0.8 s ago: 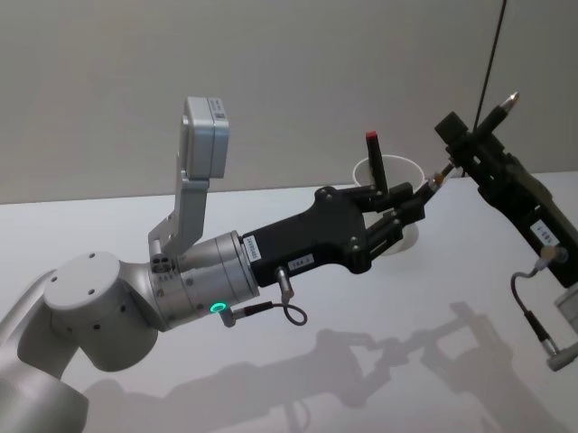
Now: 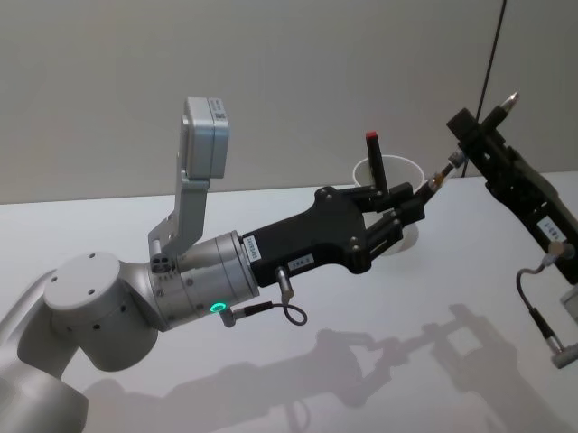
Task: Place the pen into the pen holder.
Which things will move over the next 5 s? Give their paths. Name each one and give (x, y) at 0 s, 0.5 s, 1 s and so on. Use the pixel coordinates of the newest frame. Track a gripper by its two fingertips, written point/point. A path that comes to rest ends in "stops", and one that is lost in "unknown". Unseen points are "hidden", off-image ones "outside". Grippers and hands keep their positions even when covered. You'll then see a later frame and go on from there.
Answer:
black pen with silver tip: (461, 155) (463, 159) (465, 159) (469, 177) (469, 174) (478, 149) (489, 103) (475, 75) (448, 75) (432, 88) (415, 106)
robot's left gripper: (413, 199)/(421, 209) (413, 199)/(421, 209) (413, 199)/(421, 209) (412, 192)/(428, 213) (404, 181)/(438, 226) stops
robot's right gripper: (460, 116)/(487, 130) (472, 121)/(482, 127) (475, 123)/(481, 126) (476, 123)/(482, 127) (475, 124)/(481, 127) (485, 95)/(491, 98) (497, 49)/(504, 50) (476, 25)/(484, 25) (437, 31)/(445, 29) (421, 45)/(429, 42) (404, 69)/(413, 66)

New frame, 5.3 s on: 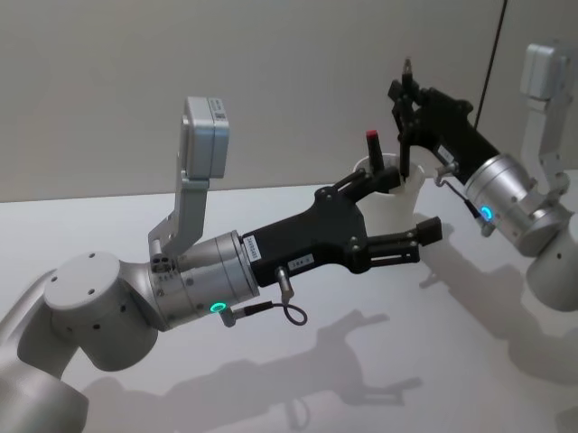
black pen with silver tip: (406, 122) (391, 166) (390, 177) (389, 184) stops
robot's left gripper: (401, 179)/(440, 230) (401, 179)/(440, 230) (401, 179)/(440, 230) (401, 179)/(440, 230) (401, 179)/(440, 230) (385, 177)/(428, 224) (348, 172)/(396, 213) (308, 166)/(360, 202) (267, 158)/(323, 190) (240, 152)/(298, 182) (240, 152)/(298, 182)
robot's right gripper: (395, 85)/(403, 82) (382, 100)/(393, 97) (367, 107)/(400, 97) (374, 99)/(427, 86) (427, 96)/(486, 88) (432, 128)/(491, 117) (442, 188)/(503, 170) (445, 200)/(505, 181) stops

